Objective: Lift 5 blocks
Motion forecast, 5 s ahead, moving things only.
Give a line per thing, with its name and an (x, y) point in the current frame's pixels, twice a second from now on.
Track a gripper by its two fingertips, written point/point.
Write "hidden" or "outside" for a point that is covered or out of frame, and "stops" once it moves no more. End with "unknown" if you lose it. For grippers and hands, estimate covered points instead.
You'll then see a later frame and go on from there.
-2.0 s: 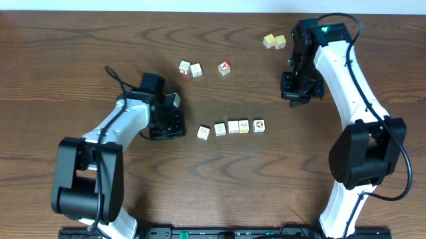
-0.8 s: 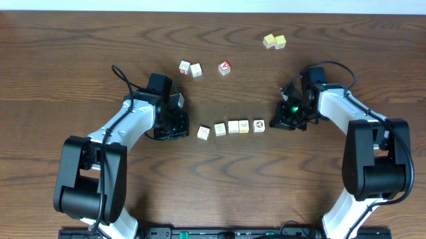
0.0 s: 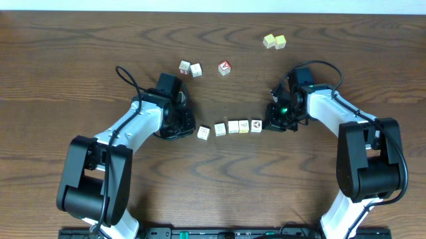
robot's left gripper: (190, 131)/(191, 131) (197, 129)/(198, 129) (198, 125)/(199, 125) (183, 125)/(184, 125) (192, 137)/(193, 136) (196, 138)/(197, 137) (201, 136)/(201, 136) (201, 134)/(202, 134) (202, 133)/(203, 132) (203, 130)/(204, 130) (204, 127)/(205, 126)

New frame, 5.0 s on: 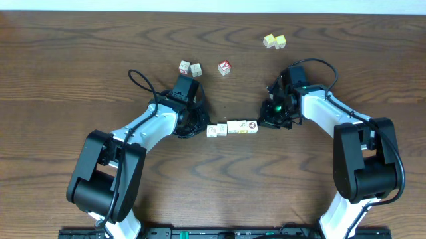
robot's left gripper: (204, 127)/(205, 126) (205, 125)/(206, 125) (181, 120)/(181, 119) (182, 129)/(183, 128) (188, 130)/(189, 130) (188, 130)/(189, 130) (189, 130)/(189, 129) (189, 130)/(189, 129) (189, 129)/(190, 129) (194, 131)/(195, 130) (200, 131)/(201, 131)
robot's right gripper: (258, 123)/(258, 123) (258, 124)/(258, 124) (268, 109)/(268, 109) (241, 99)/(241, 99) (231, 111)/(231, 111) (231, 117)/(231, 117) (232, 119)/(232, 119) (233, 121)/(233, 121) (233, 113)/(233, 113) (247, 112)/(247, 112) (278, 115)/(278, 115)

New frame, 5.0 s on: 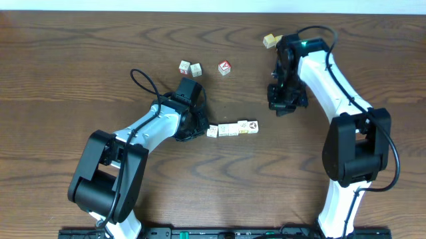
robot's left gripper: (200, 131)/(201, 131) (205, 133)/(206, 133) (206, 132)/(207, 131) (207, 130)/(208, 129) (207, 130)/(208, 129) (194, 127)/(195, 126) (182, 128)/(183, 127) stops
robot's right gripper: (278, 115)/(278, 115) (268, 124)/(268, 124) (262, 128)/(262, 128) (260, 128)/(260, 128) (260, 128)/(260, 128) (271, 127)/(271, 127) (254, 108)/(254, 108) (244, 116)/(244, 116) (244, 117)/(244, 117) stops

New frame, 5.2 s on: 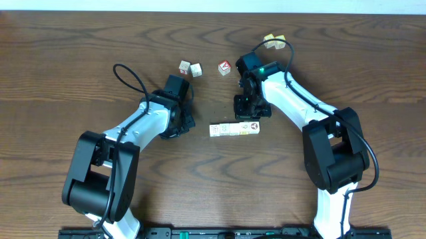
robot's left gripper: (181, 128)/(182, 128) (181, 128)/(182, 128) (181, 128)/(182, 128) (181, 128)/(182, 128) (181, 128)/(182, 128) (181, 128)/(182, 128) (181, 128)/(182, 128) (181, 128)/(182, 128) (181, 128)/(182, 128) (164, 132)/(165, 131) (152, 119)/(153, 119)
robot's right gripper: (244, 119)/(244, 119) (250, 110)/(250, 110) (249, 118)/(249, 118) (247, 119)/(247, 119) (248, 120)/(248, 120) (249, 119)/(249, 119) (270, 121)/(270, 121) (260, 129)/(260, 129) (258, 128)/(258, 128) (277, 126)/(277, 126) (291, 126)/(291, 126)

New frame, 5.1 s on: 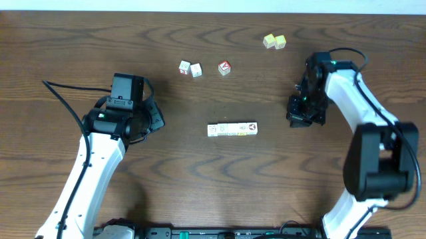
robot's left gripper: (151, 120)/(153, 119) (153, 120)/(154, 120) (181, 127)/(182, 126) (199, 133)/(200, 133) (202, 130)/(203, 130) stops
robot's right gripper: (291, 125)/(291, 125) (283, 127)/(283, 127) (269, 124)/(269, 124) (267, 126)/(267, 126) (262, 127)/(262, 127) (260, 127)/(260, 127) (260, 127)/(260, 127) (258, 128)/(258, 128) stops

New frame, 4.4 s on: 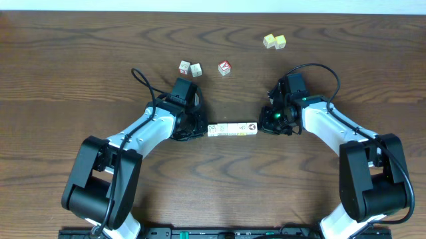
white block with gray marking: (222, 129) (222, 129) (222, 129) (221, 129) (220, 129) (220, 129) (220, 128) (220, 126) (218, 126) (217, 125) (217, 123)
plain white block: (232, 129) (232, 129) (231, 129) (231, 129) (230, 128) (230, 128) (230, 128) (230, 127) (228, 126) (227, 123) (227, 122)
white block with yellow side: (242, 129) (242, 129) (241, 128) (241, 128) (240, 128) (239, 127) (239, 127) (239, 127) (238, 126) (237, 122) (237, 120)
white block with soccer ball: (252, 128) (252, 128) (251, 128) (251, 127) (250, 127) (249, 126) (249, 126) (249, 127) (248, 125) (247, 121) (246, 119)
robot's right gripper: (258, 127)/(258, 127) (257, 127)/(257, 127) (257, 127)/(257, 127) (256, 126)/(256, 126) (254, 125)/(254, 125) (254, 125)/(254, 125) (254, 124)/(254, 124) (253, 124)/(253, 124) (251, 123)/(251, 123) (251, 117)/(251, 117) (250, 114)/(250, 114)

